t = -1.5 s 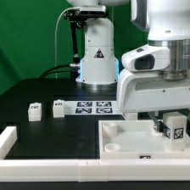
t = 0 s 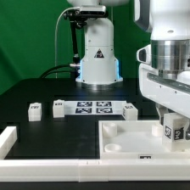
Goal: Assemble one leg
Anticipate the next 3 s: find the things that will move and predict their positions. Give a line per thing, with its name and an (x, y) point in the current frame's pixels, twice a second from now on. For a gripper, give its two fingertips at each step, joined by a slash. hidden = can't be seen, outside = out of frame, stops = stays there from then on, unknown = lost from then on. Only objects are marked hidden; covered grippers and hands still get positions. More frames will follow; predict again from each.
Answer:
white table leg with tags: (175, 132) (175, 132) (175, 132) (175, 132) (168, 132) (161, 132) (156, 132)
white square tabletop: (145, 141) (145, 141) (145, 141) (145, 141) (138, 139) (131, 138) (128, 139)
robot gripper: (164, 124)/(185, 138) (159, 128)/(187, 134) (155, 131)/(188, 129) (162, 131)/(187, 130) (158, 129)/(178, 132) (148, 126)/(171, 135) (139, 123)/(169, 137)

